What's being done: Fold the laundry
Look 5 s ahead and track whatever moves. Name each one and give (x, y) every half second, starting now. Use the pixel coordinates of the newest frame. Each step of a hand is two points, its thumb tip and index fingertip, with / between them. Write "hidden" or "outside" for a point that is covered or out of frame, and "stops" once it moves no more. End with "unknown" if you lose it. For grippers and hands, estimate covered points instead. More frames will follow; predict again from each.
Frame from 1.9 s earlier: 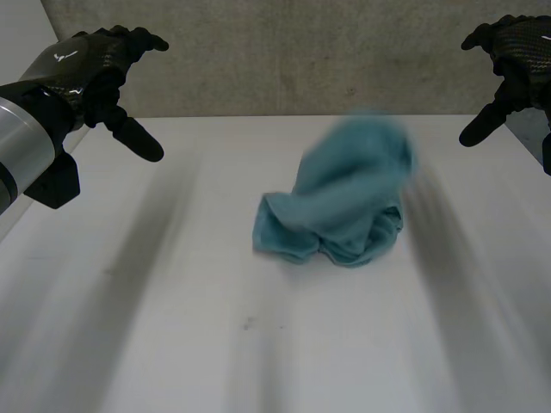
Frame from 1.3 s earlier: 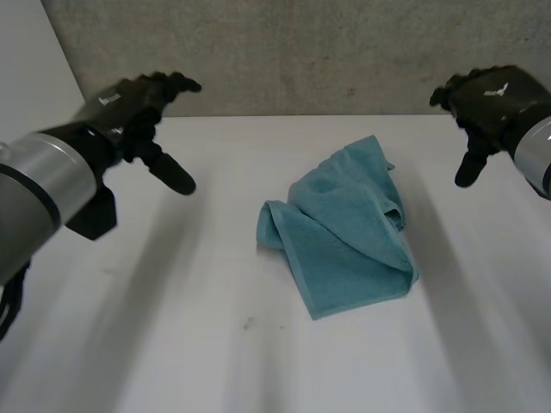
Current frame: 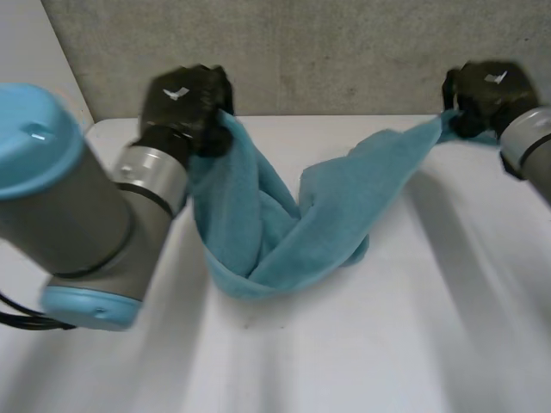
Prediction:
teal towel: (306, 211) (270, 229) (275, 228) (275, 228) (275, 228) (275, 228) (301, 219) (306, 234) (280, 62) (298, 170) (308, 199)
left hand: (222, 146)/(230, 116) (170, 182)/(173, 155) (159, 243)/(171, 191) (161, 260)/(173, 214) (162, 277)/(176, 237) (165, 268)/(178, 243) (116, 209)/(128, 188) (119, 222)/(133, 200) (50, 21)/(57, 5) (110, 198)/(119, 177) (118, 230)/(127, 208)
right hand: (457, 128)/(448, 106) (379, 217)/(395, 158) (417, 182)/(411, 160) (416, 187)/(409, 165) (415, 192)/(407, 169) (417, 194)/(410, 171) (472, 201)/(454, 178) (484, 221)/(456, 193) (513, 41)/(504, 17) (469, 199)/(463, 176) (452, 257)/(448, 223)

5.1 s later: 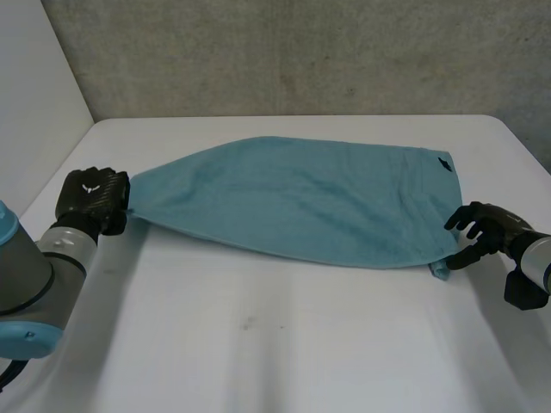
teal towel: (310, 200) (308, 198) (306, 197) (305, 195) (302, 197) (299, 210) (299, 195) (307, 68) (305, 115) (304, 217) (306, 244)
left hand: (117, 229)/(126, 206) (102, 216)/(108, 194) (95, 210)/(100, 189) (87, 205)/(92, 183) (79, 207)/(84, 186) (71, 239)/(80, 219) (64, 264)/(76, 245) outside (117, 200)/(122, 179) (85, 253)/(95, 233) (87, 246)/(103, 225)
right hand: (449, 264)/(447, 227) (439, 272)/(437, 235) (434, 272)/(431, 234) (428, 272)/(424, 233) (424, 273)/(418, 232) outside outside outside (475, 199)/(466, 175) (521, 246)/(508, 224) (541, 252)/(523, 227)

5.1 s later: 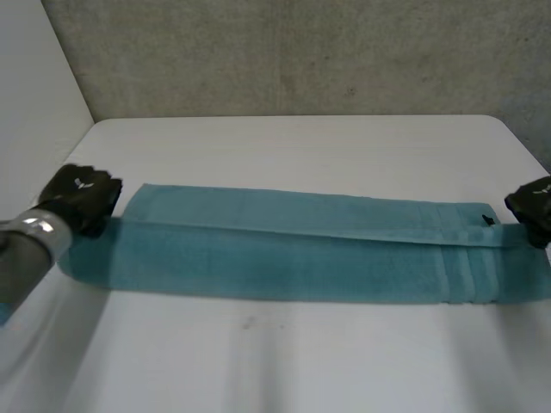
teal towel: (306, 245) (314, 231) (316, 232) (316, 232) (316, 232) (327, 233) (392, 250) (346, 246) (313, 244) (300, 243) (278, 234)
left hand: (95, 231)/(112, 211) (148, 190)/(161, 165) (154, 176)/(175, 107) (154, 212)/(165, 129) (157, 234)/(167, 154) (157, 235)/(167, 155) (154, 235)/(164, 155) (180, 227)/(196, 146) (197, 222)/(213, 139) (197, 220)/(211, 133) (202, 243)/(211, 160)
right hand: (537, 244)/(518, 218) (498, 212)/(490, 194) (519, 163)/(528, 92) (529, 263)/(511, 205) (521, 273)/(508, 235) (525, 255)/(519, 233) outside outside (349, 220)/(324, 157) (336, 213)/(315, 170) (283, 257)/(257, 211)

